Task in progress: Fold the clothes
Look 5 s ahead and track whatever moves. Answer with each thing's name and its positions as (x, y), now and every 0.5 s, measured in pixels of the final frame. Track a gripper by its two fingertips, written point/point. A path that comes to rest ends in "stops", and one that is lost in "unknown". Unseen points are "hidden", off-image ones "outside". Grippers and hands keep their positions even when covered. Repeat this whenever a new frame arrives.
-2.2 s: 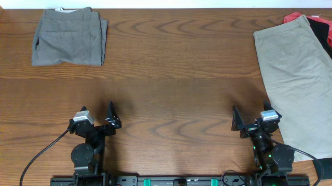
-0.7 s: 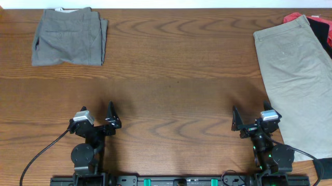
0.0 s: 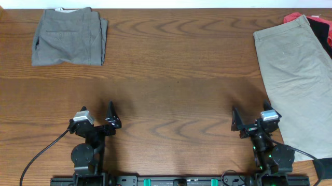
khaki shorts: (304, 88) (304, 88) (304, 88) (304, 88) (304, 88) (304, 88) (304, 88) (304, 88) (305, 88) (305, 87) (297, 85)
black garment: (325, 96) (325, 96) (325, 96) (325, 96) (325, 96) (325, 96) (325, 96) (325, 96) (325, 96) (323, 95) (315, 91)
red garment: (322, 35) (322, 35) (322, 35) (322, 35) (322, 35) (322, 35) (322, 35) (322, 35) (322, 35) (320, 35) (313, 33)
robot's right gripper: (233, 106)/(261, 100) (217, 119)/(231, 109) (231, 111)/(249, 95) (242, 47)/(271, 48) (255, 31)/(284, 28) (259, 48)/(281, 42) (256, 47)/(275, 43) (269, 49)/(273, 48) (271, 48)/(272, 48) (271, 44)/(271, 44) (250, 34)/(253, 34)

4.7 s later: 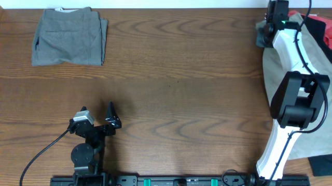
khaki shorts: (305, 86) (291, 84) stops
black garment: (322, 94) (311, 89) stops
red garment: (320, 34) (309, 32) stops
robot's right gripper: (268, 39)/(268, 39) (250, 34)/(252, 34) (242, 34)/(254, 34) (234, 47)/(247, 45) (243, 44)/(243, 44) (242, 44)/(243, 44) (235, 45)/(244, 44) (238, 45)/(245, 44) (237, 46)/(245, 45) (244, 44)/(244, 44) (246, 40)/(246, 40)

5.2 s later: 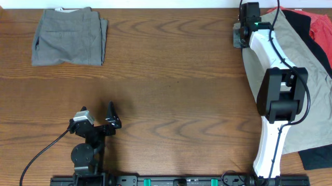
khaki shorts: (291, 83) (276, 82) (246, 83) (193, 95) (186, 101) stops
navy blue shorts: hidden hidden (292, 83) (292, 83) (292, 83) (292, 83) (292, 83) (292, 83) (297, 83) (309, 85) (309, 88)
black garment: (311, 89) (311, 89) (311, 89) (311, 89) (311, 89) (311, 89) (311, 89) (311, 89) (313, 90) (322, 93) (325, 95)
red garment: (309, 32) (309, 32) (309, 32) (309, 32) (309, 32) (309, 32) (309, 32) (309, 32) (311, 32) (320, 33) (322, 34)
robot's right gripper: (245, 39)/(245, 39) (234, 42)/(234, 42) (180, 58)/(180, 58) (132, 100)/(132, 100) (132, 108)/(144, 98) (193, 43)/(214, 37) (235, 42)/(235, 42) (240, 49)/(240, 49) (251, 51)/(251, 51) (273, 55)/(273, 55) (269, 43)/(280, 45)

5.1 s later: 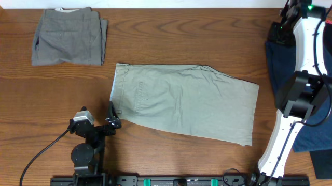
khaki shorts: (186, 101) (186, 101) (186, 101) (186, 101) (186, 101) (186, 101) (186, 101) (187, 99) (191, 95) (194, 93) (194, 92)
robot's right gripper: (270, 40)/(280, 42) (268, 54)/(277, 57) (264, 51)/(273, 53) (253, 73)/(280, 81) (248, 86)/(265, 93) (246, 90)/(259, 95) (245, 93)/(257, 98) (250, 95)/(252, 96) (255, 84)/(255, 84) (254, 69)/(270, 75) (257, 54)/(281, 63)

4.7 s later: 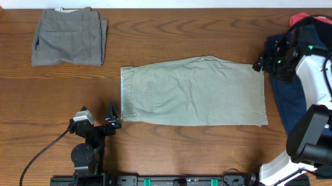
khaki shorts: (194, 92) (194, 92) (194, 92) (194, 92) (194, 92) (194, 92) (194, 92) (194, 92) (195, 92) (200, 92) (182, 97)
robot's left gripper: (87, 107)/(112, 103) (87, 107)/(112, 103) (87, 107)/(112, 103) (87, 107)/(112, 103) (94, 106)/(116, 102) (95, 99)/(118, 96) (103, 87)/(125, 80) (114, 94)/(133, 87) (123, 92)/(139, 87) (135, 95)/(136, 94) (114, 102)/(114, 101)
robot's right gripper: (254, 66)/(276, 74) (256, 45)/(279, 53) (262, 42)/(287, 52) stops

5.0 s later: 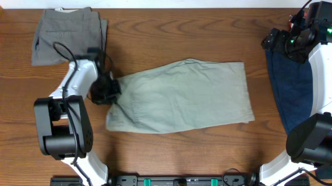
khaki shorts: (182, 97) (163, 94) (177, 96) (191, 98) (183, 95) (163, 97) (163, 96) (180, 96) (179, 95) (162, 95) (168, 93)
robot's left gripper: (114, 102)/(114, 101) (110, 74)/(111, 74) (163, 71)/(164, 72) (189, 83)/(190, 83) (146, 79)/(146, 79) (119, 79)/(120, 79) (127, 75)/(128, 75) (157, 72)/(158, 72) (150, 81)/(150, 81) (122, 73)/(122, 73) (144, 66)/(145, 66)

